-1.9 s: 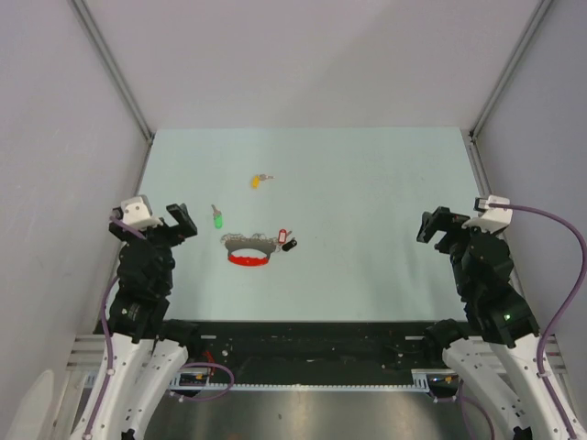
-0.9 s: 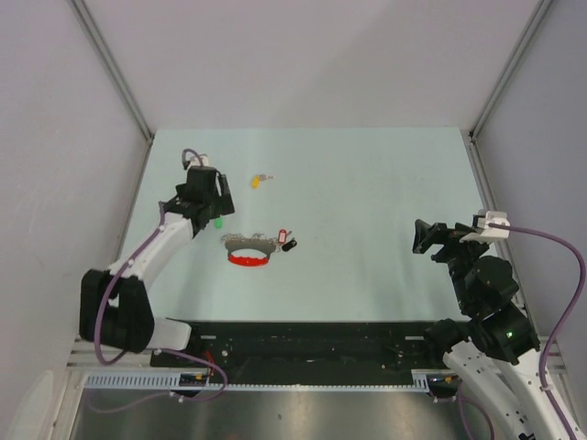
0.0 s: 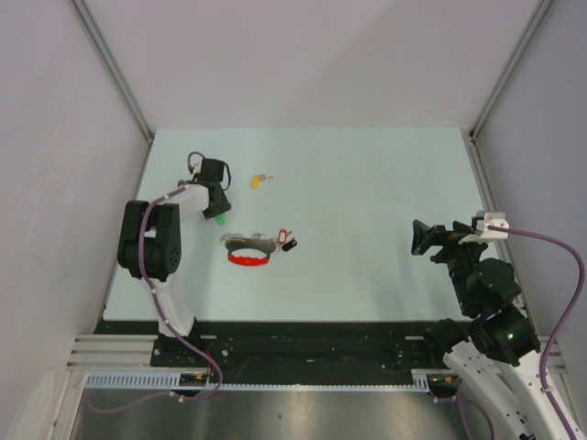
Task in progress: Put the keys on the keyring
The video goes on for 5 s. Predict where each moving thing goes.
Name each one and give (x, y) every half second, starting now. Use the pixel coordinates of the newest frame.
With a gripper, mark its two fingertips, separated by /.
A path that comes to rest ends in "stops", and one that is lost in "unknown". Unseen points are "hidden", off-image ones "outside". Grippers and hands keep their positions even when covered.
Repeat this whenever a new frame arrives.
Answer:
key with green tag: (219, 215) (246, 215) (320, 226) (346, 239) (347, 239) hidden (349, 240) (369, 230) stops
robot's left gripper: (214, 215)/(222, 211) (241, 210)/(243, 210) (317, 219)/(321, 220) (318, 228)/(334, 233) (240, 209)/(270, 210) (207, 218)/(240, 219) (201, 218)/(234, 219) stops
robot's right gripper: (416, 220)/(452, 221) (414, 221)/(450, 221) (412, 222)/(448, 221) (388, 224)/(422, 219) (353, 233)/(378, 223) (346, 244)/(355, 233) (345, 239)/(349, 234) (347, 236)/(347, 236) (364, 216)/(369, 214) (373, 216)/(378, 217) (373, 224)/(376, 225)

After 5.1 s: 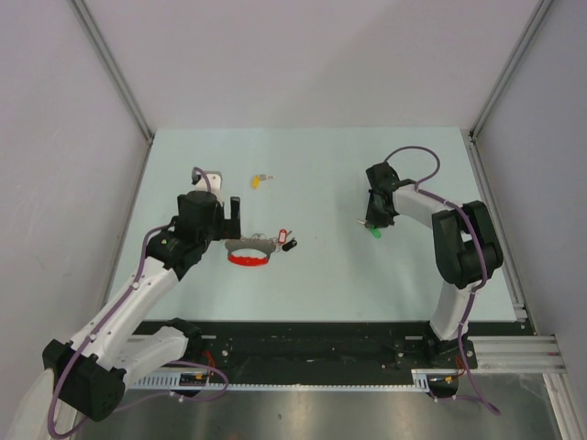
key with green tag: (371, 229) (370, 229) (368, 229) (368, 229) (368, 229) (368, 229) (368, 228) (362, 229) (350, 233) (335, 232) (327, 220)
robot's left gripper: (202, 219)/(235, 221) (202, 219)/(235, 221) (202, 219)/(236, 221) (201, 218)/(235, 220) (201, 218)/(235, 220) (201, 218)/(234, 219) (201, 218)/(235, 220) (202, 219)/(235, 221) (203, 219)/(236, 221) (220, 216)/(250, 223) (264, 203)/(285, 220)
robot's right gripper: (373, 226)/(375, 226) (372, 227)/(372, 227) (366, 219)/(366, 219) (372, 215)/(373, 215) (374, 224)/(378, 225) (369, 228)/(372, 229) (367, 228)/(370, 228) (365, 226)/(365, 226) (345, 226)/(345, 226) (336, 220)/(336, 220) (334, 204)/(334, 204)

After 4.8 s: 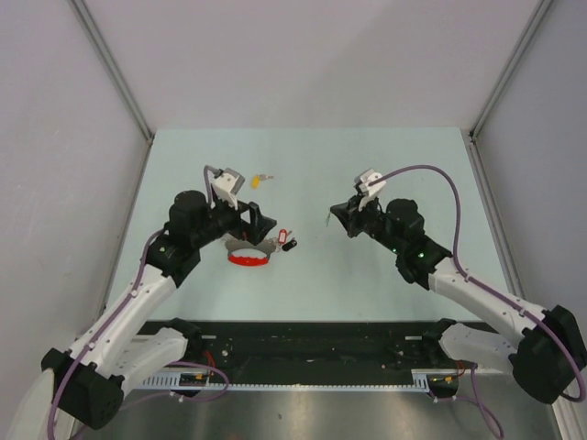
key with green tag: (328, 218) (324, 226) (321, 232) (319, 234) (320, 234) (313, 237) (303, 241) (303, 245) (303, 248) (303, 250) (310, 247)
robot's left gripper: (251, 207)/(275, 221) (296, 206)/(305, 226) (313, 218)/(315, 227) (318, 221)/(319, 227) (320, 227)/(320, 229) (316, 228)/(316, 228) (302, 237)/(302, 237) (303, 240)/(303, 240) (303, 242)/(303, 242) stops
robot's right gripper: (332, 207)/(332, 207) (328, 212)/(328, 212) (322, 221)/(322, 221) (322, 222)/(322, 222) (321, 223)/(321, 223) (322, 227)/(326, 217) (322, 239)/(332, 220) (311, 241)/(314, 231) (305, 243)/(306, 236) (302, 241)/(302, 238) (303, 244)/(303, 244)

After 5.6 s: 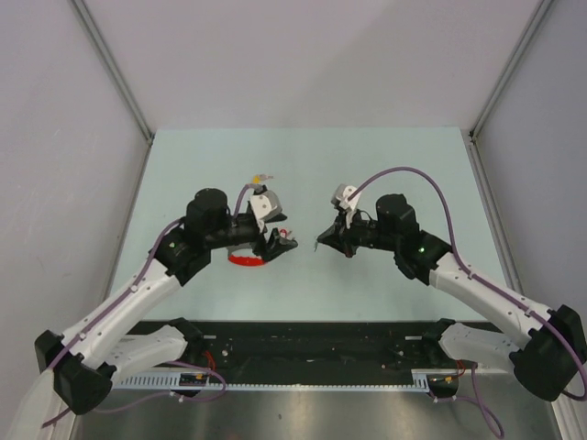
key with green tag: (316, 244) (338, 252) (354, 255) (352, 243) stops
robot's left gripper: (288, 219)/(298, 244) (260, 196)/(280, 219) (257, 195)/(278, 217) (256, 195)/(277, 217) (255, 195)/(277, 217) (257, 200)/(281, 218) (251, 219)/(278, 223) (264, 234)/(276, 233) (261, 237)/(270, 236) stops
robot's right gripper: (318, 238)/(318, 238) (354, 266)/(354, 266) (357, 247)/(357, 247) (353, 235)/(353, 235) (348, 228)/(359, 225) (337, 223)/(359, 214) (335, 232)/(358, 221) (339, 239)/(363, 229) stops

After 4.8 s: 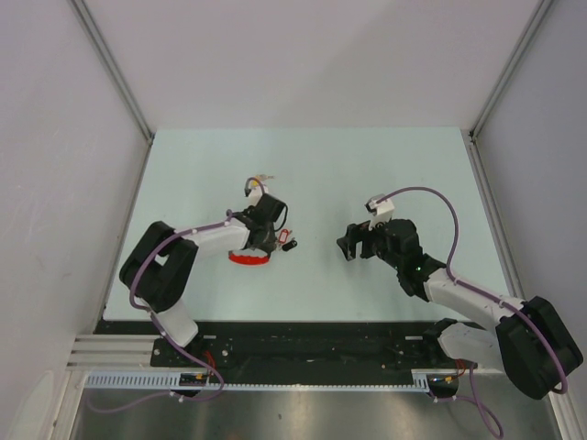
metal keyring holder with red handle: (253, 248) (256, 248) (259, 251) (269, 255) (283, 254) (295, 257) (300, 259) (298, 256) (300, 260) (302, 267) (300, 269)
robot's left gripper: (259, 236)/(267, 235) (265, 236)/(265, 236) (268, 242)/(268, 242) (270, 243)/(270, 243) (288, 242)/(288, 242) (295, 252)/(295, 252) (299, 252)/(299, 252) (299, 250)/(299, 250) (297, 250)/(297, 250) (300, 259)/(300, 259) (300, 261)/(300, 261)
robot's right gripper: (339, 239)/(362, 230) (338, 240)/(361, 231) (336, 242)/(359, 232) (329, 246)/(350, 233) (324, 250)/(342, 234) (316, 257)/(330, 237) (312, 247)/(318, 235) (304, 255)/(306, 249) (308, 260)/(310, 254) (307, 244)/(309, 239) (300, 253)/(301, 250)

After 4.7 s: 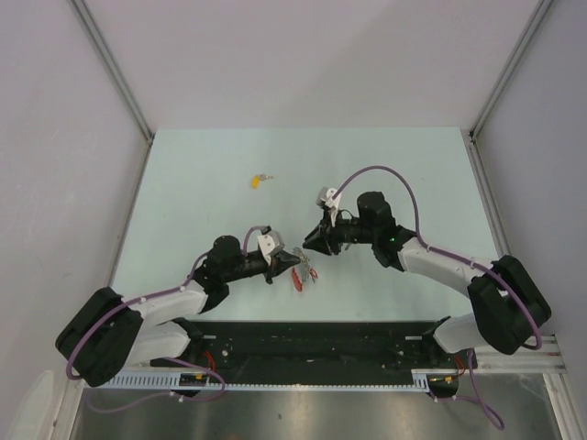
metal keyring holder with red handle: (302, 269) (299, 270) (297, 271) (296, 270) (298, 269) (301, 267) (305, 266) (312, 266) (310, 271) (308, 276) (310, 278)
robot's left gripper: (300, 260)/(300, 260) (299, 262)/(299, 262) (299, 261)/(299, 261) (299, 259)/(299, 259) (299, 258)/(299, 258) (300, 257)/(300, 257) (298, 253)/(303, 263) (293, 252)/(298, 264) (291, 251)/(300, 269) (302, 261)/(306, 273) (308, 264)/(309, 268)
robot's right gripper: (303, 244)/(305, 240) (300, 256)/(301, 252) (304, 259)/(305, 254) (305, 261)/(306, 257) (303, 261)/(304, 256) (301, 256)/(301, 256) (308, 259)/(308, 259) (311, 254)/(311, 254) (318, 268)/(318, 268) (313, 266)/(313, 266) (312, 268)/(312, 268)

